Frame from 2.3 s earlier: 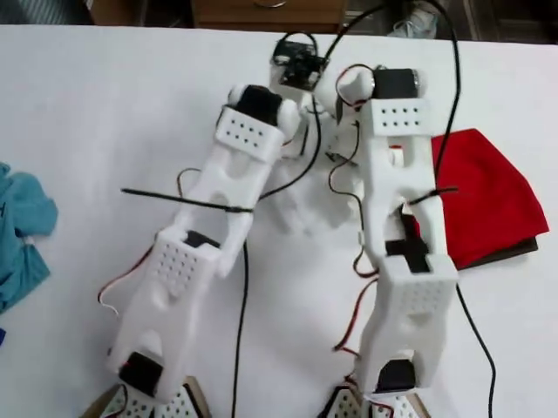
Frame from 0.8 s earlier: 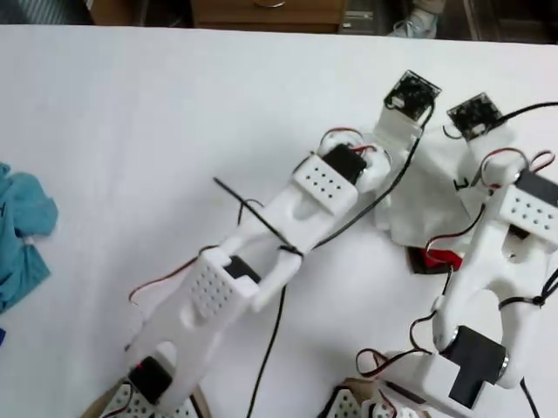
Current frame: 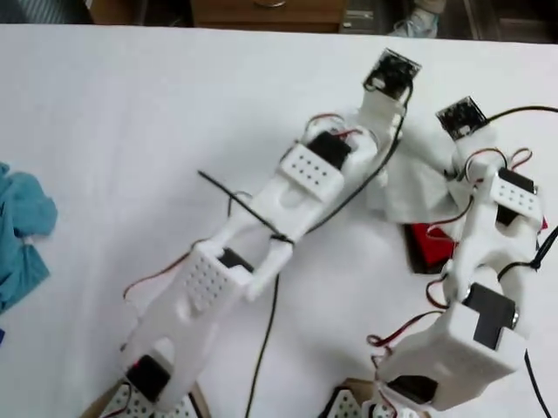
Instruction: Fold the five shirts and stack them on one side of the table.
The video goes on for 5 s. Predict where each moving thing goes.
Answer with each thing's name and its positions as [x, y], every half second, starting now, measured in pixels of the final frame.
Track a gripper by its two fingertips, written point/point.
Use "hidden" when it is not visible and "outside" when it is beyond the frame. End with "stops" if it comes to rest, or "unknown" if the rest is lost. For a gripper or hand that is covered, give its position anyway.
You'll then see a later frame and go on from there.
white shirt with black lettering: [439, 177] [448, 181] [452, 181] stops
left gripper: [390, 180]/[375, 153] [382, 164]/[353, 144] [373, 140]/[331, 135] [290, 120]/[245, 121] [206, 100]/[158, 107] [139, 84]/[89, 96] [143, 83]/[93, 95] [149, 83]/[99, 95] stops
right gripper: [453, 185]/[459, 181] [467, 192]/[473, 189] [472, 192]/[478, 188] [451, 197]/[458, 193] [430, 203]/[437, 198] [413, 208]/[422, 201] [429, 202]/[447, 191] [453, 192]/[481, 177] [471, 193]/[506, 178] [478, 208]/[516, 196] [479, 201]/[511, 192]

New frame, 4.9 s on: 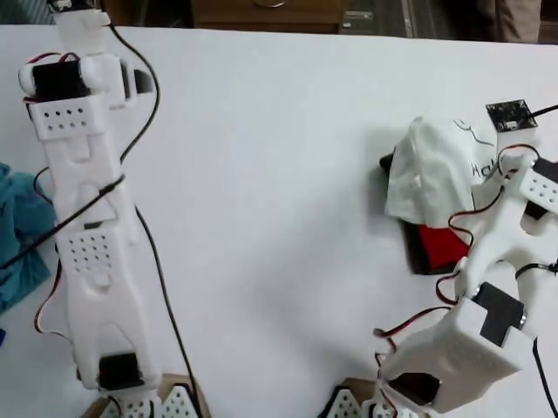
white shirt with black lettering: [455, 181] [455, 181] [466, 181] [477, 180] [483, 180] [480, 180] [476, 180] [474, 180] [473, 181] stops
right gripper: [481, 202]/[518, 192] [471, 199]/[485, 192] [500, 184]/[511, 179] [528, 169]/[536, 165] [538, 160]/[545, 157] [519, 161]/[526, 157] [469, 182]/[477, 178] [449, 195]/[457, 190] [443, 204]/[455, 196] [441, 207]/[460, 196] [439, 212]/[464, 199]

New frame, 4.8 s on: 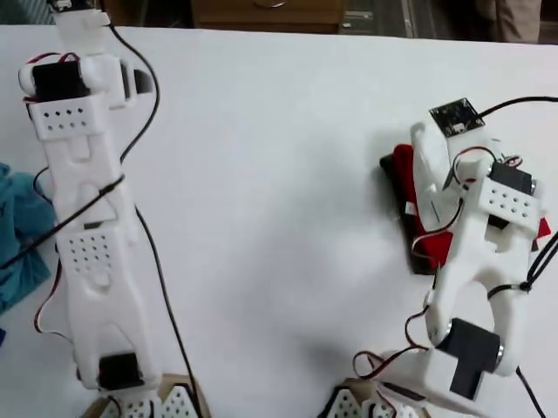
dark blue shirt: [2, 336] [2, 336] [2, 336] [2, 336] [2, 336] [2, 336] hidden hidden hidden [103, 152] [190, 203]
left gripper: [153, 83]/[102, 94] [153, 83]/[102, 94] [153, 83]/[102, 94] [117, 88]/[68, 104] [81, 94]/[35, 114] [52, 98]/[8, 122] outside outside outside [145, 111]/[138, 108] [187, 195]/[163, 174]
right gripper: [443, 206]/[466, 194] [433, 221]/[461, 207] [451, 209]/[487, 187] [438, 213]/[473, 191] [426, 217]/[459, 195] [404, 230]/[436, 207] [357, 271]/[386, 243] [356, 276]/[385, 248] [358, 275]/[387, 247] [401, 264]/[437, 247] [410, 259]/[448, 244]

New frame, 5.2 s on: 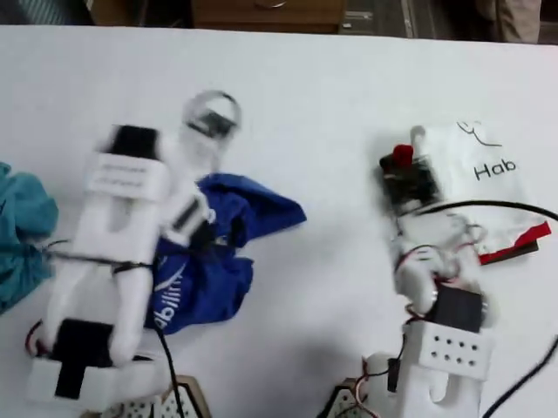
dark blue shirt: [203, 248] [203, 248] [209, 245] [238, 227] [250, 223] [252, 223] [250, 219] [233, 211] [215, 202] [230, 201] [253, 202]
left gripper: [215, 250]/[180, 218] outside outside outside outside outside outside outside outside outside [20, 233]/[0, 238]
right gripper: [399, 259]/[436, 241] [301, 281]/[323, 250] [231, 285]/[241, 248] [276, 218]/[285, 202] [277, 221]/[283, 213] [240, 268]/[244, 255] [204, 288]/[208, 270] [194, 212]/[199, 198] [184, 136]/[191, 126] [233, 128]/[248, 111] [297, 138]/[322, 110]

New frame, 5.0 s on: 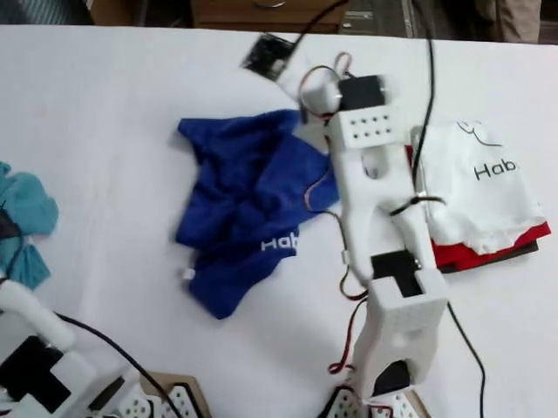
dark blue shirt: [253, 202] [253, 202] [260, 199] [264, 210] [264, 214] stops
left gripper: [20, 233]/[0, 238] [92, 229]/[37, 229] [96, 227]/[41, 226] [146, 226]/[92, 219] [107, 242]/[53, 239] [95, 249]/[41, 247] [94, 248]/[40, 246] stops
right gripper: [297, 138]/[322, 110] [272, 156]/[281, 145] [305, 149]/[312, 142] [286, 155]/[293, 147] [311, 201]/[319, 193] [319, 217]/[331, 201] [312, 210]/[329, 183] [310, 211]/[329, 177] [311, 210]/[330, 176] [312, 212]/[329, 181] [314, 221]/[328, 192]

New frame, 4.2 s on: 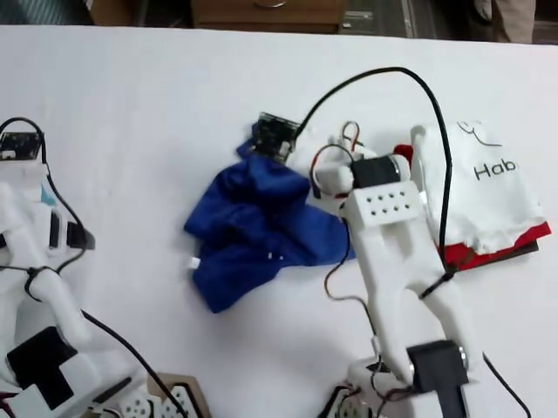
dark blue shirt: [263, 218] [263, 218] [263, 218] [263, 218] [263, 218] [263, 218] [264, 217] [274, 212] [289, 205] [297, 201] [299, 199]
left gripper: [95, 244]/[41, 242] [95, 244]/[41, 242] [95, 244]/[41, 242] [96, 243]/[42, 242] [97, 243]/[43, 240] [99, 242]/[45, 239] [118, 244]/[65, 237] [172, 266]/[131, 239] [215, 288]/[190, 244] [220, 272]/[203, 242] [225, 243]/[216, 232]
right gripper: [311, 207]/[330, 174] [313, 216]/[329, 185] [315, 225]/[328, 196] [316, 230]/[327, 205] [314, 229]/[324, 210] [313, 228]/[321, 215] [322, 222]/[329, 212] [361, 201]/[368, 193] [402, 184]/[409, 176] [419, 181]/[426, 174] [431, 178]/[438, 171]

